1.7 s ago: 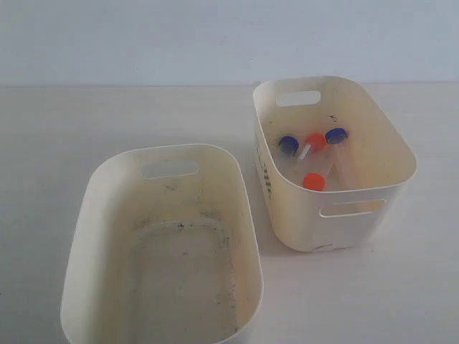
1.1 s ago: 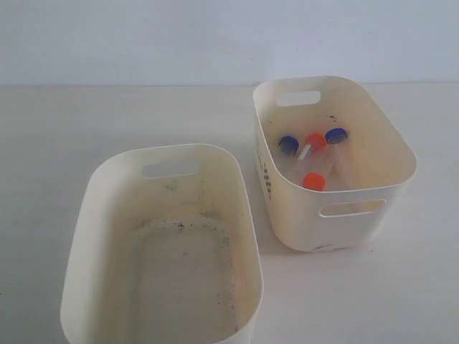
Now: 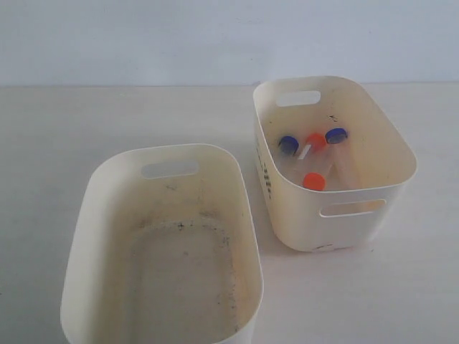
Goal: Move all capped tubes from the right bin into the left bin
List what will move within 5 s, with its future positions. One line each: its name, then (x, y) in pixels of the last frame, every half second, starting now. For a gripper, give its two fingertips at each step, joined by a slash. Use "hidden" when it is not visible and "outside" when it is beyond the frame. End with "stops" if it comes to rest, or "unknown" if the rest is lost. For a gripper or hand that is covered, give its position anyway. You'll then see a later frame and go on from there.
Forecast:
robot's right gripper: outside outside (318, 33)/(335, 31) (312, 120)/(329, 120) (301, 147)/(343, 147) (298, 166)/(338, 166) (300, 163)/(338, 164) (300, 193)/(336, 193) (311, 202)/(327, 201) (327, 179)/(327, 179) (308, 150)/(333, 150)

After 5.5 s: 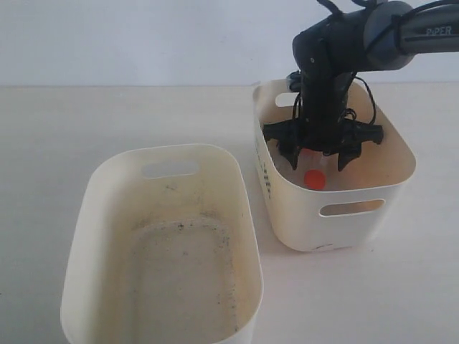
orange-capped tube: (318, 168) (319, 170) (323, 173) (324, 173) (279, 169) (234, 165) (200, 198) (182, 254) (170, 259) (173, 258) (179, 256)
blue-capped tube: (342, 161) (341, 162) hidden hidden hidden hidden (344, 171) stops
robot's right gripper: (297, 166)/(340, 166) (310, 177)/(332, 177) (310, 187)/(342, 186) (314, 183)/(339, 182) (327, 101)/(356, 101) (271, 80)/(305, 75) (173, 207)/(210, 197) (228, 122)/(230, 121) (323, 103)/(325, 103) (309, 136)/(311, 136) (299, 144)/(314, 146)

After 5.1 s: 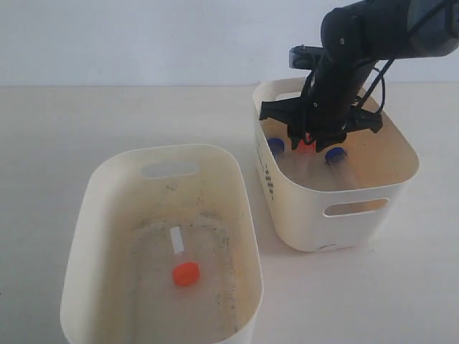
orange-capped tube: (181, 256) (174, 257) (176, 257) (180, 256) (181, 255) (181, 255) (181, 255) (181, 255) (181, 255) (188, 254) (192, 257)
orange-capped tube: (303, 158) (303, 158) (304, 158) (306, 159) (308, 161) (310, 162) (322, 130) (336, 89) (267, 99) (186, 187) (172, 244)
robot's right gripper: (292, 144)/(317, 147) (290, 141)/(316, 148) (296, 150)/(322, 157) (297, 148)/(324, 155) (299, 158)/(325, 165) (293, 166)/(329, 174) (301, 164)/(321, 168) (320, 90)/(344, 95) (253, 94)/(282, 95) (163, 169)/(198, 165) (168, 190)/(189, 185)

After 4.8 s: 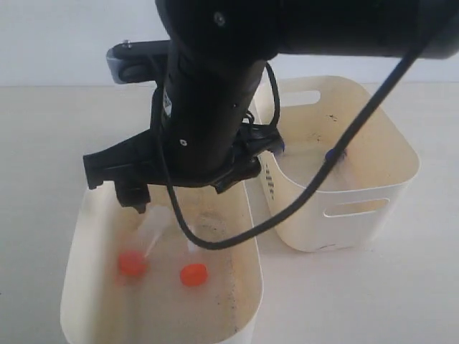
orange-capped tube: (145, 242) (203, 246) (219, 247) stops
robot's right gripper: (137, 204)/(213, 186) (243, 87)/(243, 87) (328, 105)/(328, 105) (322, 150)/(322, 150) (317, 156)/(338, 155) (300, 135)/(328, 137) (302, 139)/(348, 143) (305, 153)/(361, 155) (304, 151)/(360, 156) (305, 149)/(361, 156) (307, 157)/(362, 164)

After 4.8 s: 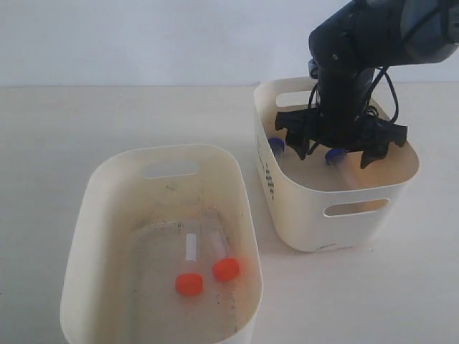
blue-capped tube: (344, 171) (344, 171) (345, 171) (345, 171) (347, 172) (344, 172) hidden hidden (334, 171) stops
robot's right gripper: (306, 153)/(361, 161) (308, 154)/(363, 161) (307, 159)/(362, 166) (308, 159)/(362, 166) (310, 176)/(364, 181) (295, 174)/(347, 180) (279, 172)/(331, 177) (300, 188)/(315, 189) (313, 158)/(314, 158) (334, 152)/(336, 151) (321, 158)/(348, 147)

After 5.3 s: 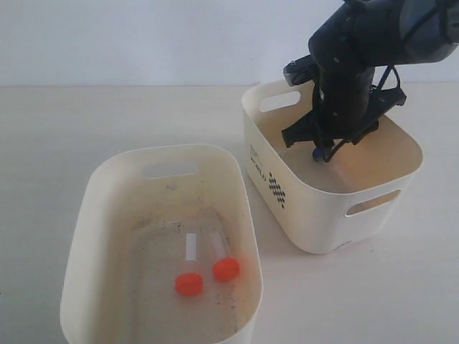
robot's right gripper: (325, 149)/(353, 139) (306, 147)/(333, 133) (310, 174)/(334, 160) (307, 181)/(343, 158) (320, 192)/(350, 171) (326, 192)/(354, 170) (319, 196)/(348, 175) (313, 196)/(341, 176) (316, 196)/(349, 171) (336, 190)/(349, 177) (337, 186)/(351, 174)

